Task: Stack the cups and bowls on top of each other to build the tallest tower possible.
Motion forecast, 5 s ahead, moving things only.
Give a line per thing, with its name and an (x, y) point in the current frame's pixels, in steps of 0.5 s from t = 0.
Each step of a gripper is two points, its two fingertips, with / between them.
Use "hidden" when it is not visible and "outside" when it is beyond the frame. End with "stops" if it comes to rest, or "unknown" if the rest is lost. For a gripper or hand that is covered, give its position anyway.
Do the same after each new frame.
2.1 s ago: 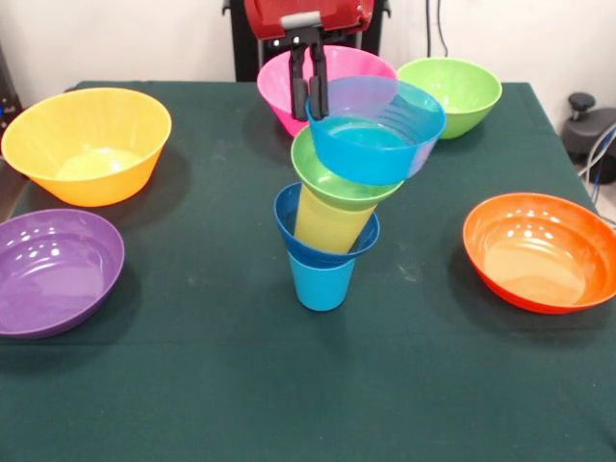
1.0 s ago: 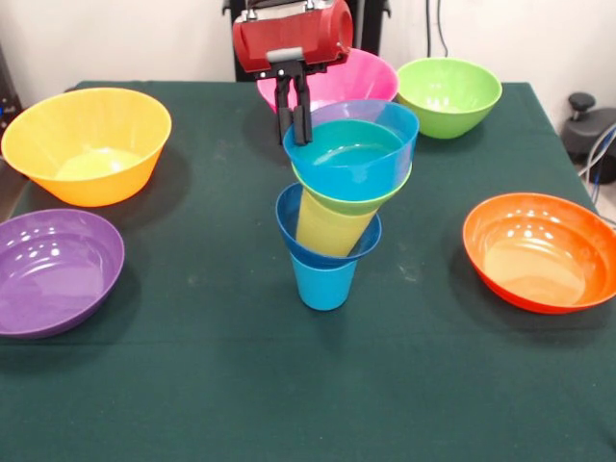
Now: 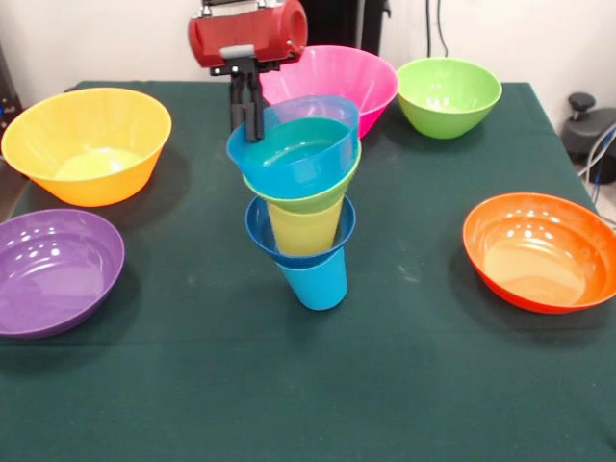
translucent blue bowl: (295, 146) (281, 146) (335, 151) (367, 153) (343, 152) (311, 150) (312, 151) (342, 153) (355, 153) (346, 153) (345, 153)
small green bowl: (301, 167) (290, 167) (337, 170) (363, 171) (343, 171) (315, 171) (316, 171) (342, 172) (353, 172) (346, 172) (345, 172)
yellow cup: (304, 211) (295, 212) (327, 212) (344, 213) (331, 214) (314, 215) (314, 215) (330, 215) stops
dark blue bowl: (300, 226) (294, 226) (319, 226) (333, 225) (322, 227) (308, 228) (309, 229) (323, 228) stops
light blue cup: (312, 271) (309, 271) (320, 271) (325, 271) (320, 272) (314, 272) (315, 272) (320, 272) stops
gripper: (250, 138)/(250, 138) (236, 136)/(236, 136) (288, 141)/(288, 141) (315, 142)/(315, 142) (290, 141)/(290, 141) (256, 140)/(256, 140) (256, 140)/(256, 140) (291, 142)/(291, 142) (300, 142)/(300, 142) (291, 142)/(291, 142) (290, 142)/(290, 142)

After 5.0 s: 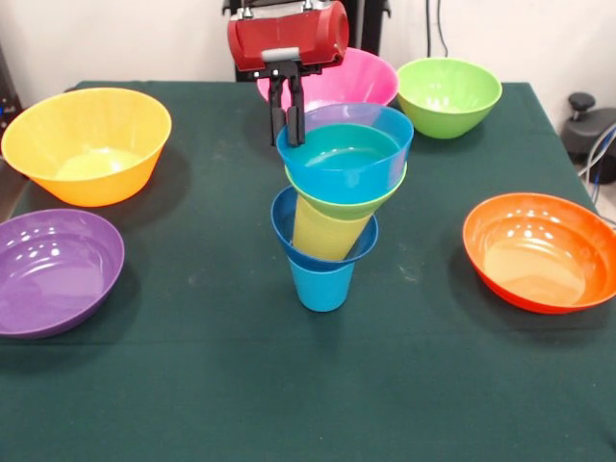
translucent blue bowl: (345, 153) (319, 152) (288, 152) (286, 153) (323, 154) (349, 154) (348, 154) (347, 154) (346, 154) (359, 149) (370, 150)
small green bowl: (345, 172) (322, 172) (294, 172) (291, 173) (325, 174) (348, 174) (347, 174) (346, 174) (346, 174) (355, 171) (363, 171)
yellow cup: (332, 215) (317, 215) (298, 217) (296, 218) (319, 218) (334, 218) (333, 218) (332, 218) (332, 218) (337, 214) (341, 212)
dark blue bowl: (324, 228) (311, 229) (295, 230) (294, 231) (313, 230) (326, 229) (325, 229) (325, 229) (324, 229) (326, 226) (327, 224)
light blue cup: (321, 272) (315, 272) (309, 272) (309, 272) (317, 273) stops
gripper: (290, 142)/(290, 142) (281, 142)/(281, 142) (234, 139)/(234, 139) (225, 138)/(225, 138) (274, 142)/(274, 142) (294, 142)/(294, 142) (291, 142)/(291, 142) (291, 142)/(291, 142) (291, 142)/(291, 142) (300, 141)/(281, 142) (311, 141)/(270, 143)

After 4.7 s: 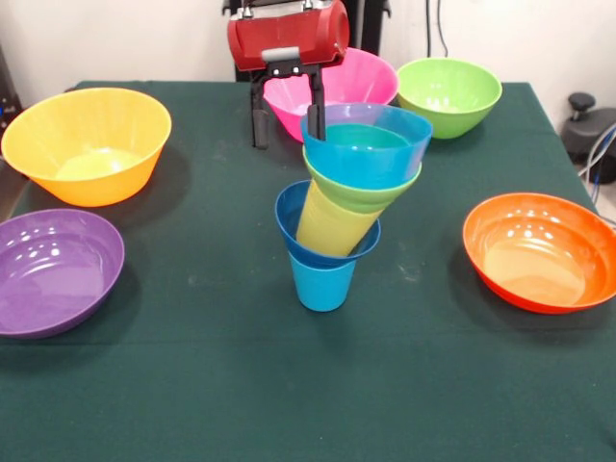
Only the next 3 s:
translucent blue bowl: (367, 145) (371, 151) (361, 149) (313, 143) (239, 182) (146, 280) (166, 400)
small green bowl: (361, 168) (364, 171) (356, 170) (317, 167) (253, 200) (167, 283) (163, 361)
yellow cup: (341, 212) (341, 213) (336, 212) (314, 209) (269, 232) (213, 284) (254, 339)
dark blue bowl: (327, 224) (327, 224) (324, 224) (309, 225) (276, 244) (242, 286) (271, 317)
light blue cup: (321, 272) (321, 272) (320, 272) (314, 270) (303, 275) (298, 289) (341, 312)
purple bowl: (42, 273) (42, 273) (42, 273) (42, 273) (42, 273) (37, 271) (13, 260)
gripper: (312, 141)/(270, 143) (311, 141)/(270, 143) (309, 140)/(268, 143) (245, 136)/(207, 137) (236, 135)/(198, 136) (259, 136)/(220, 138) (268, 125)/(227, 127)

